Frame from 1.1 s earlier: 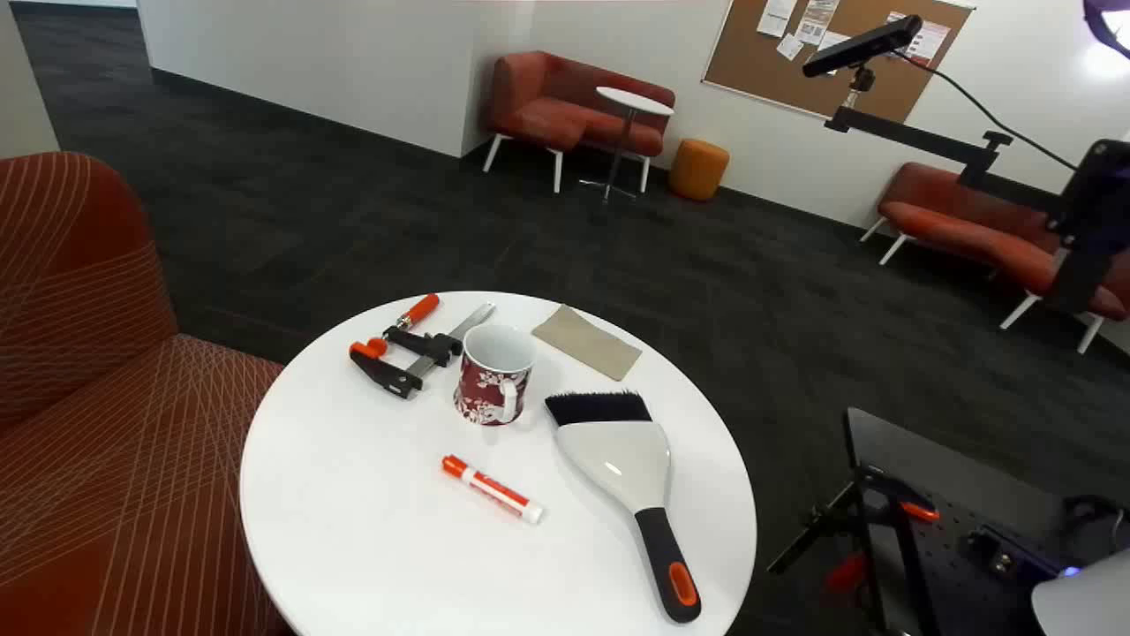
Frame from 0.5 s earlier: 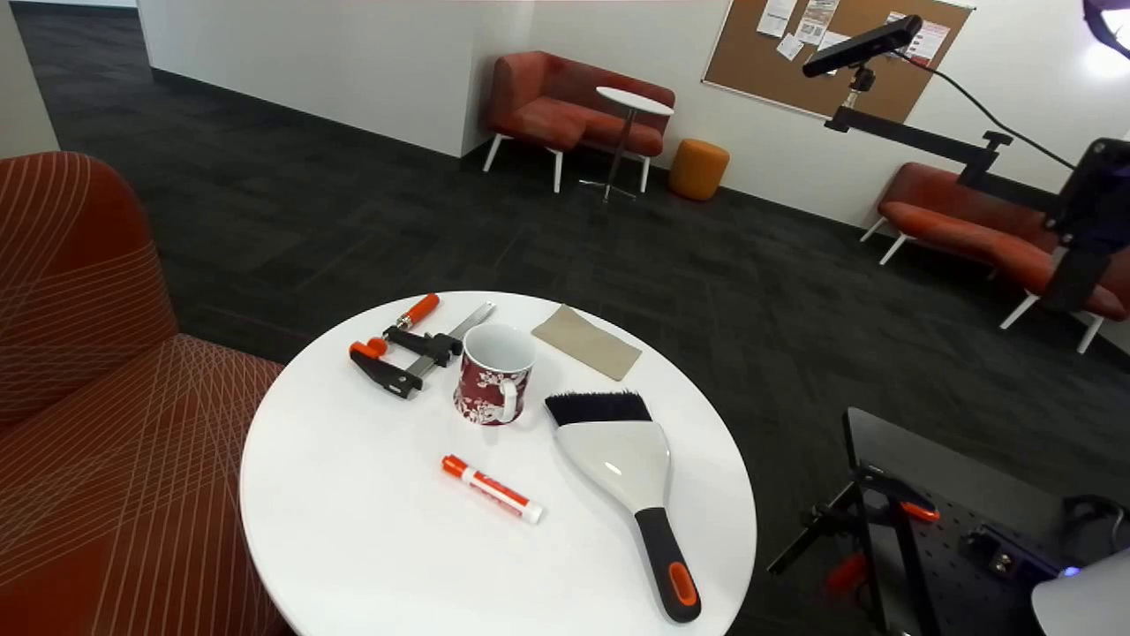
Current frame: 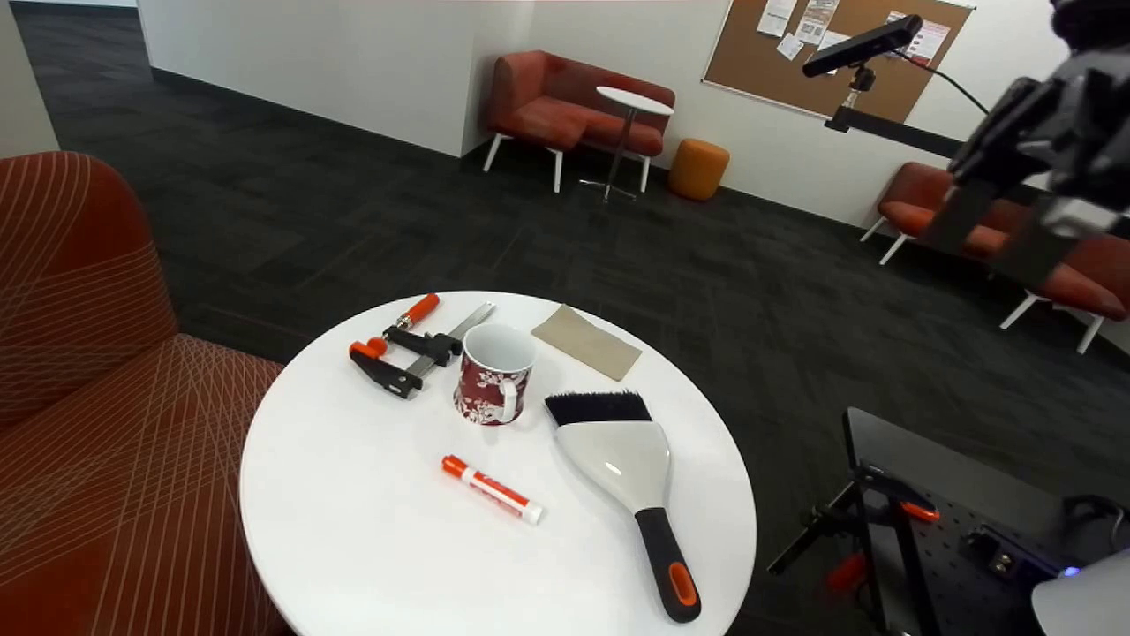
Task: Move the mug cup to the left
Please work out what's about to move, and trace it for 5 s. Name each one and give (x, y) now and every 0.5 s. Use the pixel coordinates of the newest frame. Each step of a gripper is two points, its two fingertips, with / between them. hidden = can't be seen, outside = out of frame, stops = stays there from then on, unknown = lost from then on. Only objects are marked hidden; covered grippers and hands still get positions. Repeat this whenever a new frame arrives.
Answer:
red and white patterned mug: (494, 375) (494, 375) (494, 375) (494, 375) (494, 375) (494, 375) (494, 375) (494, 375) (493, 375) (485, 366) (480, 357)
gripper: (931, 248)/(1003, 277) (688, 207)/(651, 211) (570, 241)/(508, 251) (528, 294)/(465, 312) (524, 313)/(461, 333) (530, 331)/(470, 353) (515, 343)/(455, 367) (495, 348)/(436, 374) (477, 356)/(431, 378) (459, 369)/(446, 375) (455, 369)/(450, 372)

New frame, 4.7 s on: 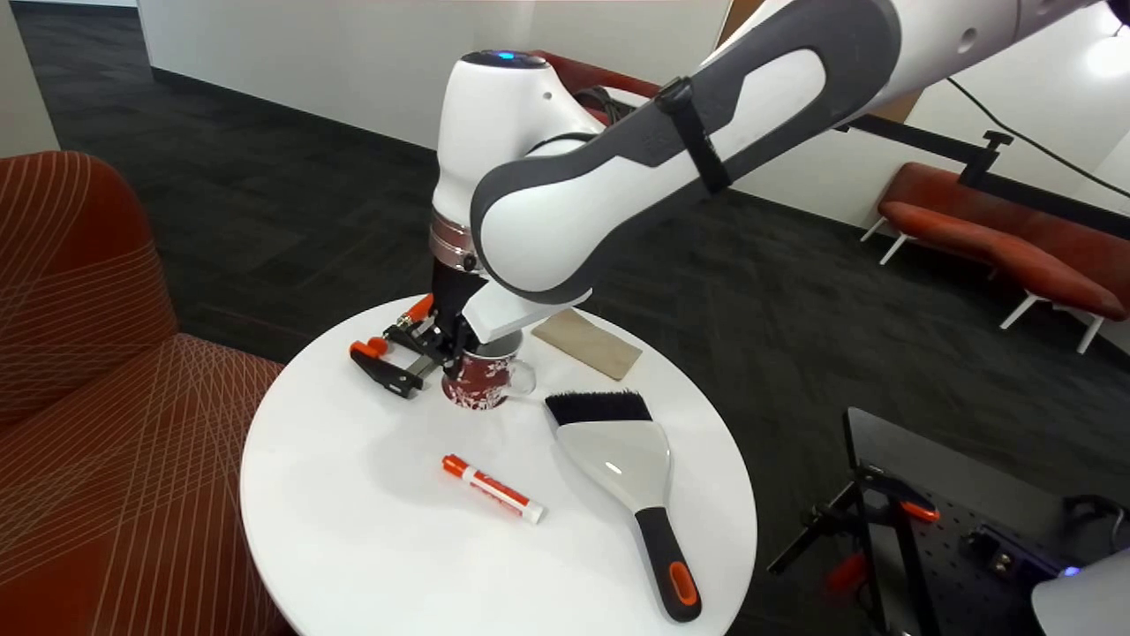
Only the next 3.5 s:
red and white patterned mug: (482, 362) (479, 354) (450, 375) (417, 414) (386, 471) (374, 484) stops
gripper: (457, 371)/(451, 373) (452, 361)/(446, 363) (427, 357)/(420, 360) (387, 433)/(381, 439) (355, 498)/(350, 506) (346, 501)/(329, 531) (334, 447)/(282, 532) (348, 395)/(285, 490)

